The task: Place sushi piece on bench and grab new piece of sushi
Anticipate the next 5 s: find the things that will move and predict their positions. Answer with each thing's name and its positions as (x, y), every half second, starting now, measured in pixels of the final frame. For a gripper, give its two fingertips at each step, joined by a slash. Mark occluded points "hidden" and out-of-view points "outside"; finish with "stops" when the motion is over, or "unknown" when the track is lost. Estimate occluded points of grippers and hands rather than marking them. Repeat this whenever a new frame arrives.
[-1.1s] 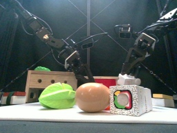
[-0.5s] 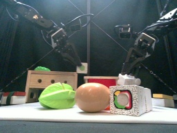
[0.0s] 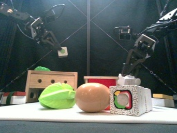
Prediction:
white sushi piece with green center: (63, 52) (55, 61) (54, 65) (54, 68) stops
left gripper: (61, 49)/(60, 52) (54, 59)/(53, 61) (53, 63)/(52, 64) (53, 63)/(52, 66) (58, 58)/(57, 60) (65, 52)/(63, 54) (79, 62)/(77, 63) (90, 80)/(88, 81) (94, 88)/(90, 88) (92, 90)/(89, 90) (92, 92)/(88, 92)
right gripper: (123, 76)/(124, 76) (120, 78)/(121, 78) (120, 78)/(121, 78) (120, 78)/(122, 78) (120, 78)/(121, 78) (120, 78)/(121, 78) (125, 80)/(126, 80) stops

